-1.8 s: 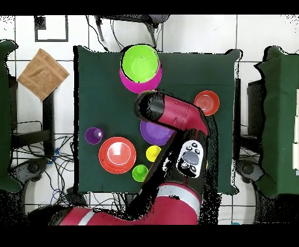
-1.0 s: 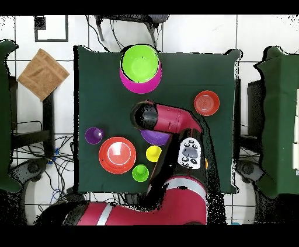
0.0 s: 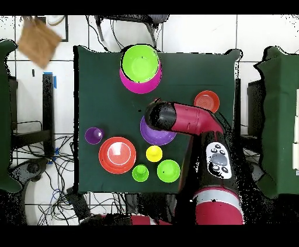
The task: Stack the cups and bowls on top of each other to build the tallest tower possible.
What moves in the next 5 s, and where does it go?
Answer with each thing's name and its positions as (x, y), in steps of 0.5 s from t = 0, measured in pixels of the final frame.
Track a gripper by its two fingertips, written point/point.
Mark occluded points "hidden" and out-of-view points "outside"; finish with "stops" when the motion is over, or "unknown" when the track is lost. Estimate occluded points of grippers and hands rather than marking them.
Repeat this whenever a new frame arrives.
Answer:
gripper: (162, 105)/(170, 111) (167, 112)/(175, 117) (169, 121)/(176, 126) (167, 129)/(174, 133) (169, 133)/(169, 134) (164, 132)/(164, 132) (160, 130)/(167, 133) (159, 127)/(167, 131) (161, 120)/(169, 124) (167, 118)/(175, 122) (171, 121)/(179, 125)

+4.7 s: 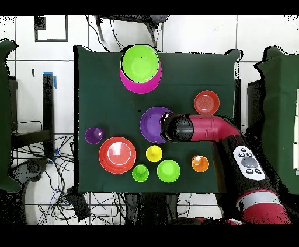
purple shallow bowl: (158, 125) (158, 125) (157, 124) (156, 123) (155, 122) (153, 119) (148, 111) (144, 108) (139, 112) (135, 109) (122, 102)
gripper: (168, 119)/(176, 122) (171, 123)/(178, 127) (167, 129)/(175, 133) (169, 130)/(171, 131) (168, 128)/(170, 129) (168, 123)/(169, 124) (164, 116)/(164, 116) (159, 114)/(159, 114) (156, 119)/(156, 119) (150, 116)/(150, 116) (142, 112)/(142, 112)

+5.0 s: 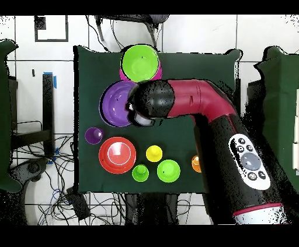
purple shallow bowl: (123, 103) (114, 84) (108, 66) (109, 51) (112, 39) (117, 36) (121, 36) (123, 36) (126, 38) (129, 39) (135, 40)
gripper: (142, 112)/(142, 112) (133, 94)/(133, 94) (129, 76)/(129, 76) (131, 63)/(131, 63) (133, 50)/(133, 50) (137, 47)/(137, 47) (141, 49)/(141, 49) (142, 50)/(142, 50) (144, 51)/(144, 51) (146, 53)/(146, 53) (151, 53)/(151, 53)

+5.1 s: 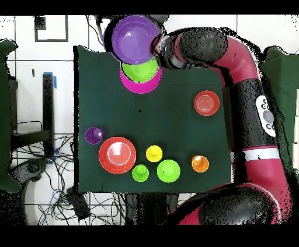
purple shallow bowl: (136, 40) (142, 40) (148, 41) (153, 44) (151, 49) (147, 52) (147, 50) (146, 49) (143, 50) (140, 50) (137, 51)
gripper: (153, 52)/(153, 52) (159, 51)/(159, 51) (165, 54)/(165, 54) (170, 57)/(170, 57) (166, 61)/(166, 61) (163, 64)/(163, 64) (164, 61)/(164, 61) (163, 60)/(163, 60) (160, 60)/(160, 60) (157, 60)/(157, 60) (155, 61)/(155, 61)

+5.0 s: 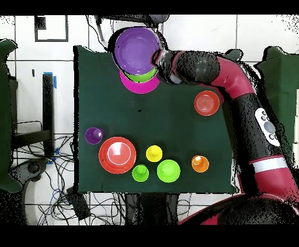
purple shallow bowl: (137, 51) (137, 51) (137, 51) (139, 50) (139, 53) (139, 56) (139, 57) (139, 58) (141, 61) stops
gripper: (155, 61)/(155, 61) (154, 61)/(154, 61) (155, 61)/(155, 61) (156, 59)/(156, 59) (155, 63)/(155, 63) (154, 66)/(154, 66) (154, 66)/(154, 66) (155, 67)/(155, 67) (152, 66)/(161, 69) (153, 65)/(162, 68) (157, 61)/(166, 65)

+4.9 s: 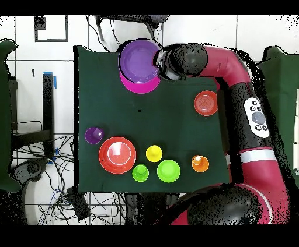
gripper: (156, 62)/(165, 66) (157, 59)/(166, 63) (158, 58)/(167, 62) (156, 54)/(166, 58) (148, 55)/(157, 59) (146, 55)/(155, 59) (145, 54)/(155, 58) (143, 56)/(153, 59) (141, 58)/(151, 62) (141, 58)/(151, 61) (138, 58)/(148, 61)

